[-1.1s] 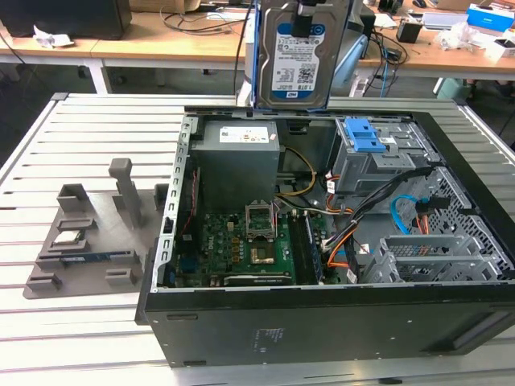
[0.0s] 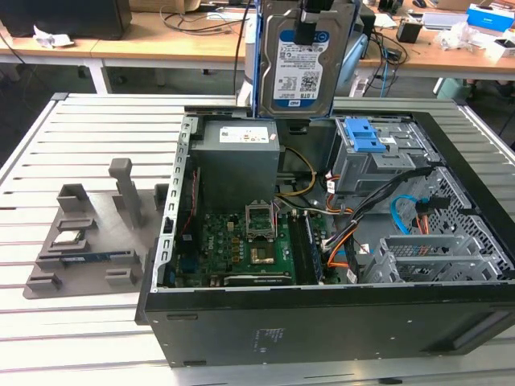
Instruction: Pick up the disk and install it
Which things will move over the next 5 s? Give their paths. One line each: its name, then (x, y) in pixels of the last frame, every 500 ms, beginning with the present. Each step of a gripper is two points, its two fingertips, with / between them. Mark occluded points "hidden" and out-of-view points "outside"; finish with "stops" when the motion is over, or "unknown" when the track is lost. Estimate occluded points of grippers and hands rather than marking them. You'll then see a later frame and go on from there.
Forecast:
hard disk in blue caddy: (303, 54) (304, 58) (306, 63) (307, 67) (309, 71) (310, 75) (311, 78) (312, 82) (315, 88) (317, 94) (318, 100)
black two-finger gripper: (303, 44)/(302, 36) (305, 48)/(303, 40) (307, 52)/(305, 44) (309, 56)/(306, 48) (310, 60)/(308, 52) (312, 64)/(309, 54) (313, 67)/(311, 57) (315, 71)/(312, 61) (317, 77)/(315, 67) (319, 83)/(317, 72) (321, 88)/(319, 78)

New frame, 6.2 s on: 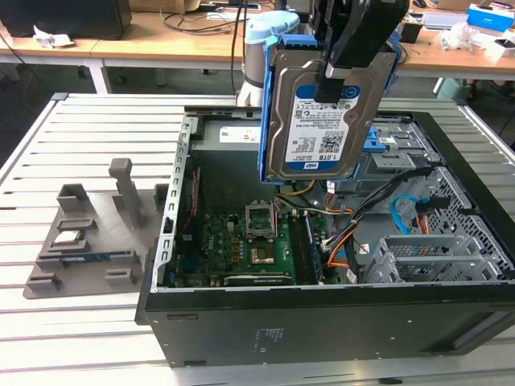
hard disk in blue caddy: (323, 113) (325, 119) (327, 125) (330, 131) (333, 139) (336, 146) (339, 154) (341, 160) (344, 167) (346, 173) (353, 178)
black two-finger gripper: (327, 101)/(323, 90) (330, 109)/(326, 97) (332, 116)/(329, 103) (335, 123)/(331, 110) (338, 131)/(334, 118) (342, 140)/(337, 126) (345, 148)/(340, 133) (347, 155)/(342, 140) (350, 163)/(345, 148) (353, 171)/(348, 155) (360, 177)/(354, 161)

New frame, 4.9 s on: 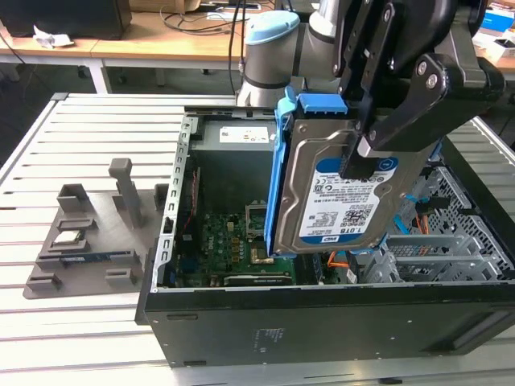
hard disk in blue caddy: (348, 179) (369, 178) (390, 178) (409, 178) (424, 178) (432, 179) (436, 182) (441, 185) (445, 187) (447, 190) (449, 192)
black two-finger gripper: (356, 177)/(350, 161) (378, 177)/(372, 161) (401, 177)/(393, 161) (422, 177)/(413, 161) (438, 178)/(428, 161) (447, 179)/(437, 163) (453, 182)/(442, 166) (458, 185)/(447, 169) (463, 188)/(452, 172) (466, 191)/(455, 175) (468, 192)/(457, 176)

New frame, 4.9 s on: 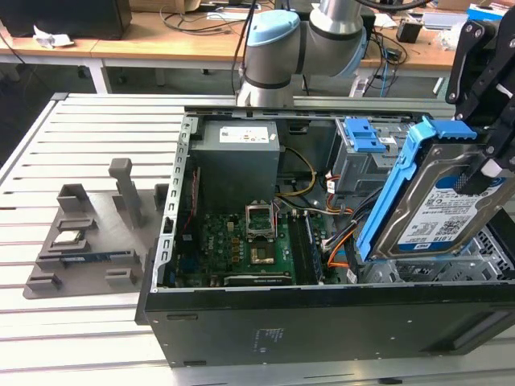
hard disk in blue caddy: (448, 193) (453, 187) (457, 183) (460, 180) (465, 180) (470, 180) (471, 181) (471, 182) (470, 184) (469, 186) (466, 194)
black two-finger gripper: (468, 193)/(456, 177) (471, 187)/(460, 171) (475, 182)/(463, 167) (478, 178)/(467, 163) (483, 177)/(472, 163) (489, 178)/(478, 163) (491, 179)/(480, 164) (490, 180)/(479, 166) (489, 181)/(478, 167) (488, 184)/(477, 170) (484, 192)/(473, 177)

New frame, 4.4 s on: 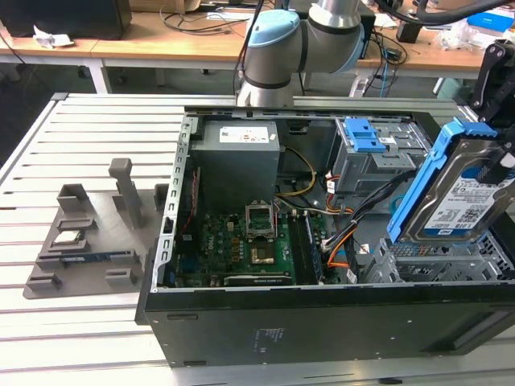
hard disk in blue caddy: (470, 185) (467, 192) (463, 199) (459, 206) (455, 212) (451, 219) (447, 225) (443, 232) (437, 241) (432, 250) (427, 258)
black two-finger gripper: (488, 183)/(477, 168) (485, 190)/(474, 176) (481, 198)/(470, 184) (477, 205)/(466, 191) (471, 212)/(461, 197) (466, 218)/(456, 204) (460, 224)/(451, 211) (455, 231)/(446, 217) (454, 229)/(445, 216) (452, 227)/(444, 215) (451, 225)/(444, 214)

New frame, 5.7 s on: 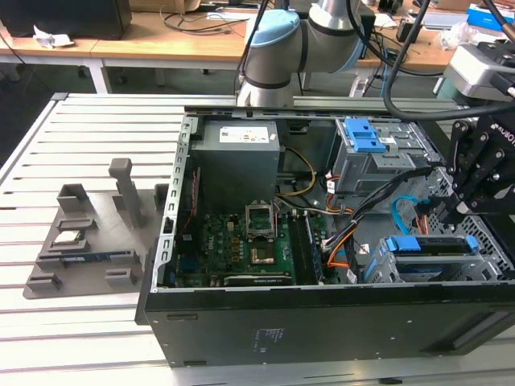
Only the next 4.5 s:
black two-finger gripper: (450, 223)/(443, 213) (452, 222)/(445, 213) (457, 219)/(451, 211) (455, 212)/(449, 205) (452, 207)/(448, 201) (450, 205)/(445, 200) (445, 203)/(441, 198) (452, 207)/(438, 190) (450, 207)/(434, 188) (447, 208)/(431, 189)

